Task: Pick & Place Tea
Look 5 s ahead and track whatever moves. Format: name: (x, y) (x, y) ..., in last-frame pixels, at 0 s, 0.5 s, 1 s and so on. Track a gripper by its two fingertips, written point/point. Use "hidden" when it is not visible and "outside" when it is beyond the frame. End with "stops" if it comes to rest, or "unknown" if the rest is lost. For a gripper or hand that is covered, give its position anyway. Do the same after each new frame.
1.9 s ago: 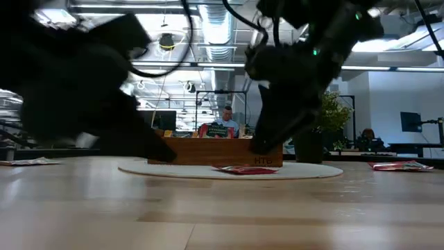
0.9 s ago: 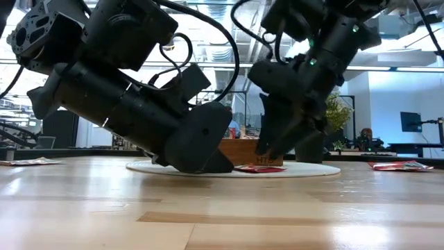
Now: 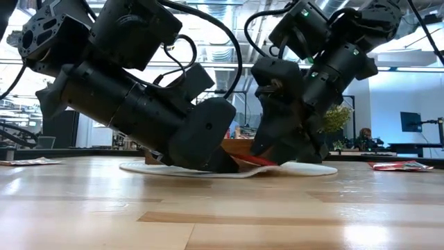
red strawberry tea packet: (250, 160) (243, 153) (236, 148) (236, 142) (237, 138) (233, 120) (225, 112) (218, 120) (215, 128) (212, 136) (212, 136)
robot's left gripper: (228, 178)/(228, 178) (228, 176)/(228, 176) (202, 159)/(202, 160) (201, 83)/(211, 78) (235, 108)/(243, 104) (232, 110)/(233, 110) (217, 76)/(217, 76) (221, 103)/(221, 103) (218, 111)/(218, 111) (210, 104)/(212, 109) (127, 73)/(126, 77)
robot's right gripper: (252, 157)/(262, 169) (251, 150)/(257, 161) (255, 150)/(255, 151) (259, 141)/(259, 141) (261, 138)/(261, 138) (261, 137)/(261, 137) (298, 121)/(299, 127) (328, 73)/(327, 81) (325, 76)/(324, 85) (325, 72)/(324, 81) (322, 73)/(321, 82)

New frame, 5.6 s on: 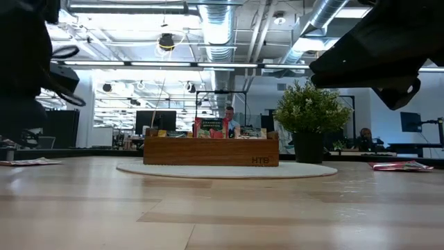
tan vanilla cinnamon tea packet: (29, 162) (29, 164) (29, 167) (29, 171) (44, 173) (76, 186) (143, 217) (144, 217) (144, 217) (147, 217) (142, 215)
robot's left gripper: (10, 131)/(10, 133) (17, 161)/(17, 161) (10, 166)/(10, 166) (22, 150)/(22, 150) (38, 138)/(37, 140) (70, 151)/(57, 144) (61, 140)/(36, 126) (76, 220)/(50, 207) (118, 210)/(110, 190) (121, 211)/(118, 197) (137, 203)/(128, 162)
robot's right gripper: (313, 74)/(313, 82) (306, 53)/(306, 64) (306, 44)/(305, 56) (306, 45)/(305, 56) (306, 45)/(305, 57) (299, 36)/(299, 49) (174, 109)/(185, 144) (280, 225)/(264, 220) (215, 236)/(215, 235) (217, 238)/(217, 238) (214, 229)/(214, 229)

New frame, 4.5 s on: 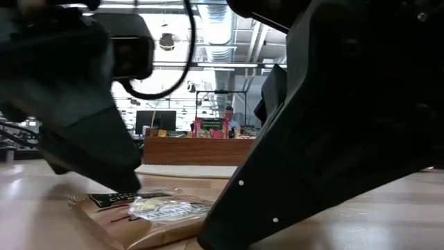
tan vanilla cinnamon tea packet: (147, 217) (142, 215) (104, 214) (106, 209) (107, 204) (115, 205) (117, 205) (135, 201) (158, 196) (181, 191) (198, 136)
robot's left gripper: (121, 211)/(118, 197) (137, 203)/(128, 162) (145, 155)/(130, 85) (58, 177)/(33, 151) (79, 219)/(46, 201) (134, 175)/(128, 166) (74, 92)/(73, 92) (33, 235)/(32, 235) (125, 206)/(125, 206) (110, 187)/(110, 187) (135, 114)/(136, 109)
robot's right gripper: (217, 238)/(217, 238) (214, 229)/(214, 229) (222, 233)/(222, 233) (211, 224)/(211, 224) (201, 207)/(201, 207) (208, 211)/(208, 211) (172, 132)/(176, 135) (154, 165)/(180, 187) (163, 170)/(185, 192) (180, 188)/(181, 188) (203, 103)/(204, 103)

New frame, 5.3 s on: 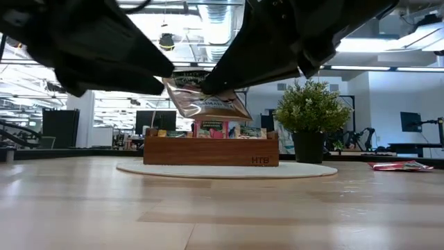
tan vanilla cinnamon tea packet: (207, 96) (204, 101) (193, 109) (188, 115) (192, 118) (197, 120) (219, 104) (255, 76) (245, 109) (248, 115) (250, 124)
robot's left gripper: (165, 87)/(173, 71) (181, 82)/(183, 77) (182, 80)/(182, 80) (179, 84)/(179, 84) (174, 95)/(174, 95) (178, 93)/(178, 93) (180, 90)/(180, 89) (143, 120)/(142, 118) stops
robot's right gripper: (211, 89)/(211, 89) (210, 88)/(210, 88) (223, 51)/(231, 71) (204, 72)/(208, 84) (203, 39)/(203, 57) (193, 84)/(193, 91) (196, 89)/(196, 89) (250, 62)/(250, 61) (240, 96)/(240, 96) (243, 103)/(243, 103) (243, 112)/(243, 112)

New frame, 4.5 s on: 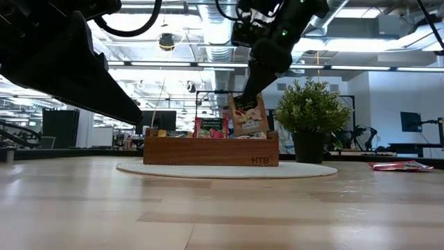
tan vanilla cinnamon tea packet: (248, 115) (250, 124) (252, 134) (253, 137) stops
red strawberry tea packet: (398, 166) (398, 166) (398, 166) (398, 166) (398, 166) (398, 166) (393, 166) (385, 167) (382, 176) (363, 176) (323, 210)
purple tea packet: (411, 165) (411, 165) (411, 165) (411, 165) (411, 165) (411, 165) (404, 166) (394, 166) (384, 169) stops
robot's left gripper: (141, 119)/(138, 116) (141, 119)/(138, 116) (140, 120)/(137, 118) (140, 120)/(137, 118) (140, 120)/(137, 117) (140, 120)/(138, 117) (145, 113)/(144, 108) (145, 112)/(144, 108) (148, 109)/(147, 104) (163, 87)/(163, 79) (172, 71)/(172, 71)
robot's right gripper: (243, 103)/(243, 103) (243, 112)/(243, 112) (243, 117)/(243, 117) (254, 122)/(254, 121) (254, 117)/(254, 115) (320, 72)/(314, 74) (408, 144)/(415, 143) (386, 170)/(387, 170) (364, 124)/(364, 124) (393, 159)/(393, 159) (299, 173)/(299, 173)

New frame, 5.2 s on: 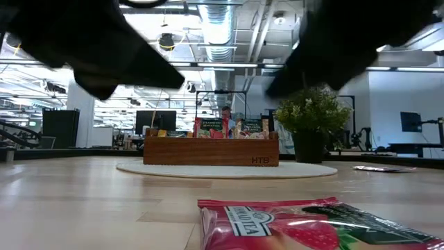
red strawberry tea packet: (309, 233) (309, 233) (333, 226) (336, 222) (259, 140) (220, 106) (214, 109) (216, 120) (214, 127) (212, 131) (212, 133)
robot's left gripper: (181, 80)/(181, 80) (186, 165)/(186, 165) (236, 247)/(236, 247) (230, 238)/(230, 238) (105, 157)/(103, 160) (24, 174)/(17, 176) (31, 170)/(25, 172) (35, 168)/(29, 170) (41, 167)/(35, 169) stops
robot's right gripper: (274, 101)/(274, 101) (439, 121)/(436, 156) (347, 215)/outside (368, 240)/(368, 241) (299, 131)/(299, 131) (224, 86)/(224, 86) (228, 101)/(228, 101) (230, 115)/(230, 115) (228, 118)/(228, 118) (213, 110)/(213, 105) (201, 115)/(201, 115)

